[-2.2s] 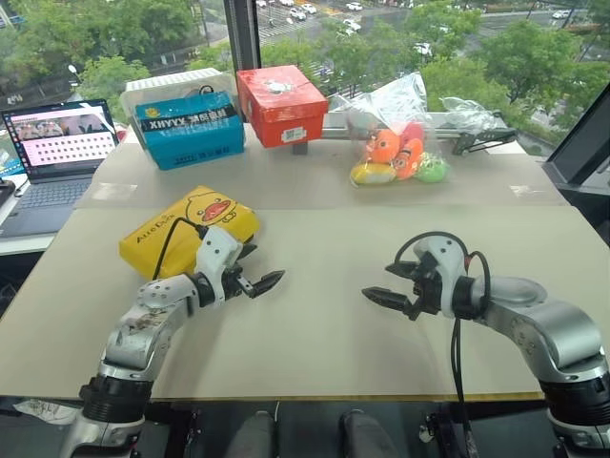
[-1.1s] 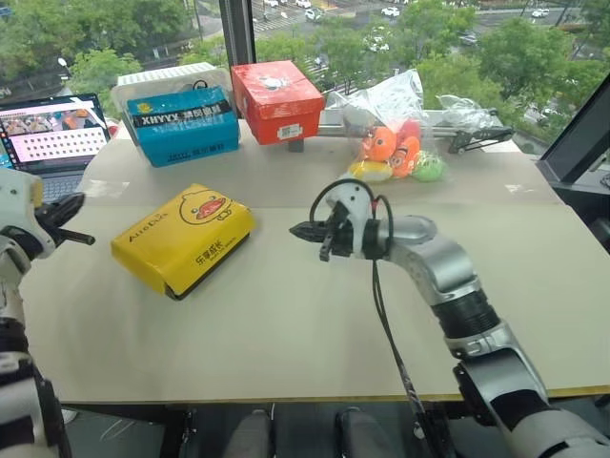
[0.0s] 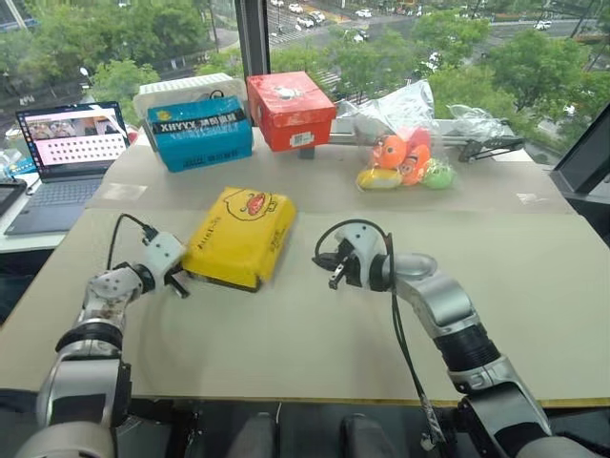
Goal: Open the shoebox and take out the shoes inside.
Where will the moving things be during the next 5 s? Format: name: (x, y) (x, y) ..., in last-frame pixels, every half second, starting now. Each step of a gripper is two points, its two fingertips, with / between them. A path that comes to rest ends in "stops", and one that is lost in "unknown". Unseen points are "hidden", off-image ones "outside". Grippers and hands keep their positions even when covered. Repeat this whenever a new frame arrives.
yellow duck shoebox: (240, 239) (240, 242) (247, 240) (276, 258) (309, 281) (335, 300) (320, 297) (301, 293) (271, 296) (254, 308) (254, 308)
left gripper: (196, 256)/(198, 260) (183, 247)/(184, 250) (208, 250)/(210, 254) (228, 264)/(229, 269) (243, 281)/(244, 285) (254, 290)/(255, 295) (239, 211)/(245, 249) (212, 141)/(227, 204) (161, 129)/(190, 190) (162, 156)/(190, 213) (178, 179)/(201, 230)
right gripper: (313, 258)/(312, 260) (313, 257)/(312, 261) (290, 247)/(289, 252) (328, 260)/(327, 264) (381, 279)/(380, 282) (425, 288)/(424, 291) (381, 287)/(380, 292) (316, 269)/(316, 275) (217, 237)/(216, 241) (220, 262)/(213, 277) (263, 261)/(247, 293)

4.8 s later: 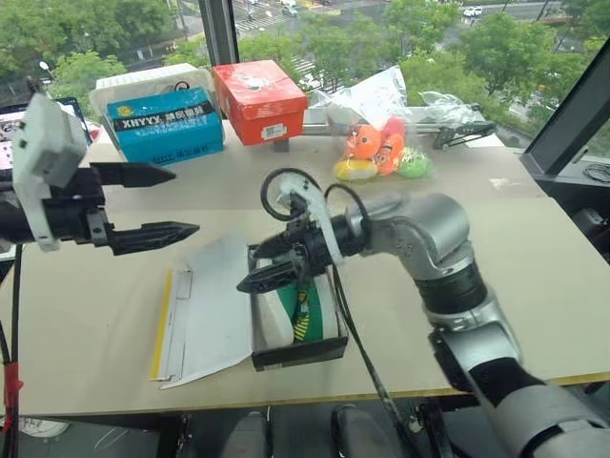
yellow duck shoebox: (254, 308) (254, 308) (254, 308) (260, 265) (261, 270) (259, 274) (253, 270) (248, 267) stops
green shoe with white sole: (279, 301) (279, 301) (279, 301) (289, 257) (292, 261) (300, 222) (309, 150) (370, 107) (435, 212) (426, 222) hidden
green shoe with white sole: (316, 300) (316, 300) (320, 300) (327, 260) (325, 255) (320, 259) (311, 260) (304, 261) stops
left gripper: (176, 176)/(200, 227) (181, 185)/(204, 234) (174, 195)/(198, 242) (177, 189)/(200, 237) (188, 184)/(210, 232) (194, 182)/(215, 230) (196, 179)/(217, 227) (202, 176)/(221, 224) (218, 175)/(234, 222) (206, 182)/(222, 231) (208, 180)/(223, 230)
right gripper: (252, 255)/(236, 287) (279, 269)/(264, 302) (284, 291)/(268, 325) (287, 265)/(277, 284) (302, 265)/(291, 285) (307, 232)/(297, 248) (309, 172)/(302, 182) (363, 140)/(358, 145) (432, 219)/(430, 226) (420, 226)/(409, 265) (288, 200)/(267, 227)

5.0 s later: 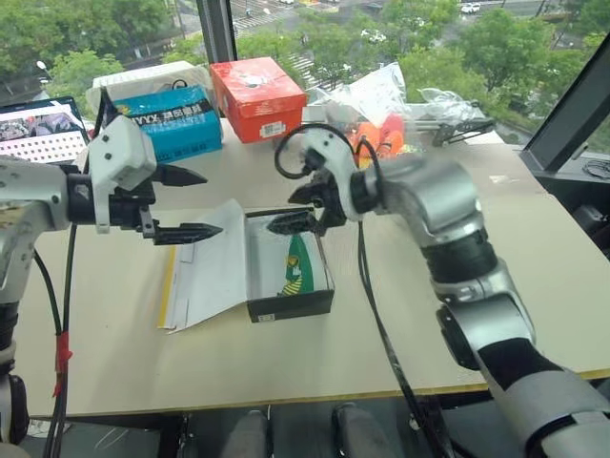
yellow duck shoebox: (248, 267) (248, 267) (248, 267) (250, 312) (246, 311) (243, 311) (243, 311) (243, 311) (243, 311) (240, 301) (224, 286)
green shoe with white sole: (304, 261) (304, 261) (304, 261) (285, 272) (336, 245) (378, 256) (380, 241) (385, 243) (391, 244) (394, 245) (396, 248)
left gripper: (208, 180)/(223, 230) (199, 170)/(220, 219) (197, 169)/(219, 219) (199, 163)/(221, 214) (210, 169)/(230, 220) (222, 174)/(239, 224) (225, 175)/(240, 225) (214, 172)/(232, 221) (204, 170)/(223, 217) (192, 180)/(215, 222) (178, 203)/(206, 234)
right gripper: (288, 200)/(267, 227) (301, 212)/(283, 239) (295, 229)/(280, 253) (261, 231)/(254, 245) (316, 206)/(310, 216) (358, 219)/(354, 226) (373, 206)/(360, 217) (357, 248)/(353, 270) (341, 290)/(345, 324) (326, 305)/(329, 339) (355, 289)/(348, 314)

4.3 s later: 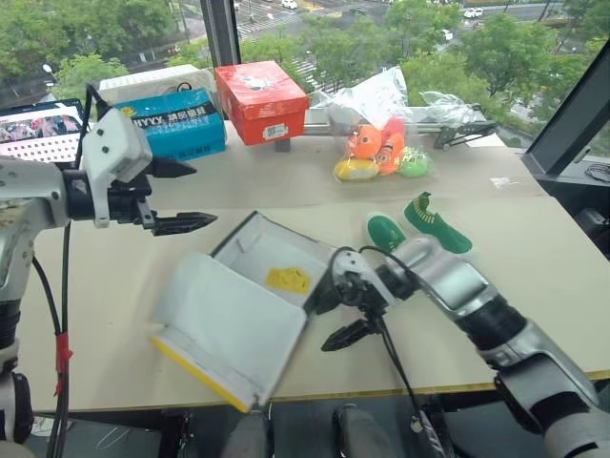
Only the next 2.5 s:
yellow duck shoebox: (246, 307) (230, 292) (215, 277) (202, 265) stops
left gripper: (197, 171)/(218, 218) (184, 194)/(210, 229) (170, 217)/(201, 241) (147, 248)/(187, 257) (153, 273)/(195, 277) (159, 298)/(204, 297)
right gripper: (315, 311)/(321, 349) (343, 295)/(340, 324) (372, 280)/(359, 299) (409, 270)/(386, 272) (419, 285)/(392, 284) (430, 300)/(398, 296)

